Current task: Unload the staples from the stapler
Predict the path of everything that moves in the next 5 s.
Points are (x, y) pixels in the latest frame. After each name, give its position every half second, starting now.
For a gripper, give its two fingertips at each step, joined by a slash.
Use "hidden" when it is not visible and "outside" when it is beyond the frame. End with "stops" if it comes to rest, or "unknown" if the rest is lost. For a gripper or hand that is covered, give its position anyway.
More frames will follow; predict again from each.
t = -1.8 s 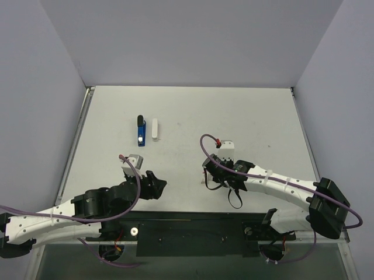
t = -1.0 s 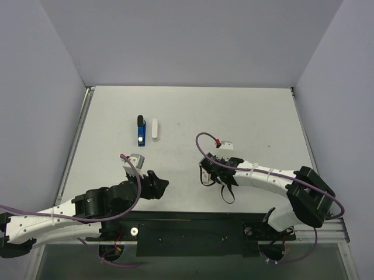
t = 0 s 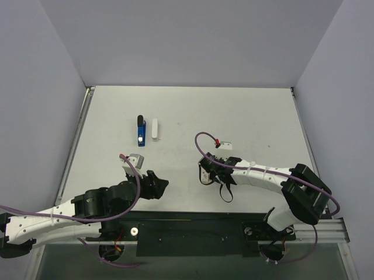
white staple box sleeve with red label: (205, 177) (205, 177) (204, 177) (204, 177) (203, 181) (201, 189) (199, 194) stops
robot's left gripper: (154, 179)/(168, 181) (155, 179)/(169, 182) (158, 185)/(172, 188) (159, 186)/(173, 189) (160, 186)/(174, 189) (160, 187)/(173, 190) (159, 187)/(172, 190) (160, 189)/(173, 191) (171, 193)/(177, 195) (181, 199)/(181, 199) (187, 202)/(187, 202)
robot's right gripper: (217, 175)/(219, 175) (215, 170)/(218, 171) (195, 162)/(202, 161) (195, 170)/(201, 169) (199, 175)/(206, 174) (199, 184)/(206, 183) (197, 191)/(204, 191) (193, 193)/(201, 193) (224, 173)/(231, 174) (225, 174)/(230, 175) (221, 175)/(225, 175)

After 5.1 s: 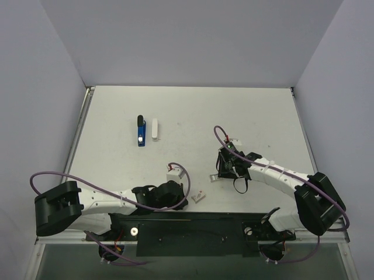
small inner tray of staples: (216, 177) (216, 177) (216, 176) (214, 180) (212, 185) (210, 190) (207, 194) (206, 196) (206, 198) stops
robot's right gripper: (221, 175)/(225, 175) (221, 175)/(224, 175) (221, 175)/(221, 175) (220, 181)/(220, 181) (218, 185)/(218, 185) (214, 189)/(214, 189) (214, 192)/(214, 192) (213, 195)/(213, 195) (213, 197)/(213, 197) (215, 200)/(215, 200) (216, 200)/(216, 200)

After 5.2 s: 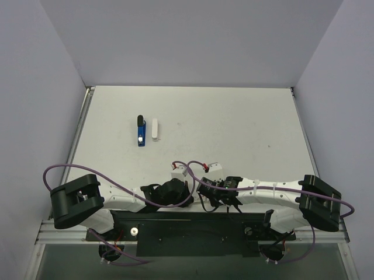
robot's left gripper: (193, 200)/(193, 200) (193, 200)/(193, 200) (190, 200)/(190, 200) (190, 200)/(190, 200) (188, 200)/(188, 200) (184, 200)/(184, 200) (185, 200)/(185, 200) (189, 200)/(189, 200) (189, 200)/(189, 200) (187, 200)/(187, 200) (181, 201)/(181, 201)
robot's right gripper: (216, 200)/(216, 200) (214, 197)/(214, 197) (212, 197)/(212, 197) (209, 199)/(209, 199) (207, 196)/(211, 196) (210, 195)/(219, 195) (216, 198)/(216, 198) (211, 200)/(211, 200) (205, 200)/(205, 200) (201, 199)/(201, 199) (201, 197)/(202, 197)

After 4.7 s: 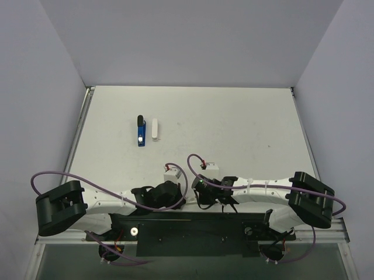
robot's left gripper: (185, 201)/(185, 201) (180, 201)/(180, 201) (180, 201)/(180, 201) (182, 200)/(182, 200) (182, 200)/(182, 200) (183, 200)/(183, 200) (183, 200)/(183, 200) (182, 200)/(182, 200) (177, 197)/(180, 197) (167, 183)/(183, 186) (159, 170)/(177, 173)
robot's right gripper: (201, 200)/(201, 200) (201, 197)/(204, 197) (194, 197)/(200, 197) (191, 197)/(197, 198) (191, 198)/(198, 198) (190, 198)/(196, 198) (188, 199)/(195, 199) (193, 195)/(200, 196) (199, 185)/(215, 185) (208, 172)/(228, 172) (213, 161)/(235, 162)

